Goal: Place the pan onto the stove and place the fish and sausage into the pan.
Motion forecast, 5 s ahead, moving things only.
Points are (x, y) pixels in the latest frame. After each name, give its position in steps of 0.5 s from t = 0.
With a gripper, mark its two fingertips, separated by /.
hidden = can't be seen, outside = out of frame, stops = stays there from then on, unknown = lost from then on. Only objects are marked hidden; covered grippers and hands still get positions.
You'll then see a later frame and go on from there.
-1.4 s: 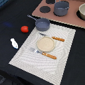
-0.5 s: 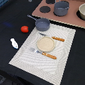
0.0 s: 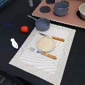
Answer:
small gray pan with long handle: (42, 24) (42, 24) (42, 24) (42, 24) (42, 24) (42, 24) (42, 24) (42, 24) (43, 24) (45, 22) (48, 21)
gripper: (32, 3)/outside (34, 9)/(43, 4) (35, 15)/(44, 10) (36, 21)/(44, 16) (36, 25)/(43, 20) (36, 28)/(43, 24) (35, 29)/(43, 25) (36, 29)/(42, 25) (38, 27)/(39, 27) (40, 27)/(40, 27) (42, 23)/(42, 23)

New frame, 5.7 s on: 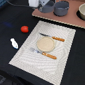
small gray pan with long handle: (46, 6) (42, 2) (42, 1) (43, 2) (43, 3) (44, 5) (44, 6) stops
gripper: (41, 8)/(41, 8) (38, 2)/(38, 2) (41, 2)/(41, 1) (42, 4)/(42, 4) (43, 5)/(43, 5) (45, 7)/(45, 7) (45, 9)/(45, 9) (47, 7)/(47, 5) (45, 2)/outside (40, 4)/outside (34, 13)/(37, 6)

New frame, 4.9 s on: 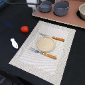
white and blue toy fish: (14, 43) (14, 43) (14, 43) (14, 43) (14, 43) (14, 43) (14, 43) (14, 43) (15, 40) (18, 33) (22, 24)
gripper: (36, 10)/(38, 4) (26, 23)/(30, 15) (16, 34)/(23, 26) (9, 39)/(20, 31) (10, 41)/(21, 35) (10, 44)/(20, 38) (8, 46)/(19, 40) (8, 47)/(18, 41) (13, 44)/(17, 42) (12, 40)/(16, 38) (19, 23)/(23, 21)

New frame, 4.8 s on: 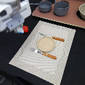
white and blue toy fish: (19, 28) (26, 19) (32, 9) (39, 0) hidden (48, 0) (48, 1) (46, 5) (44, 7) stops
gripper: (15, 31)/(19, 28) (24, 12)/(28, 10) (33, 3)/(35, 1) outside outside outside (50, 1)/outside (49, 2)/(49, 0) (49, 1)/outside (46, 3)/outside (41, 10)/(43, 4)

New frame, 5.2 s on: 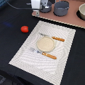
red toy tomato: (25, 29) (25, 29) (25, 29) (25, 29) (25, 29) (25, 29) (25, 29) (25, 28) (28, 21) (32, 13) (37, 2)
gripper: (39, 13)/(41, 6) (31, 18)/(35, 11) (25, 22)/(30, 15) (24, 26)/(28, 19) (23, 29)/(28, 21) (23, 31)/(27, 24) (23, 33)/(28, 26) (23, 33)/(27, 28) (25, 29)/(28, 25) (32, 13)/(33, 10) (38, 3)/outside

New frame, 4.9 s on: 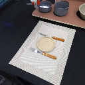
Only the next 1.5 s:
red toy tomato: (36, 2) (41, 1) (44, 2) (44, 6)
gripper: (37, 4)/(37, 1) (43, 0)/outside (46, 1)/outside (46, 4)/outside

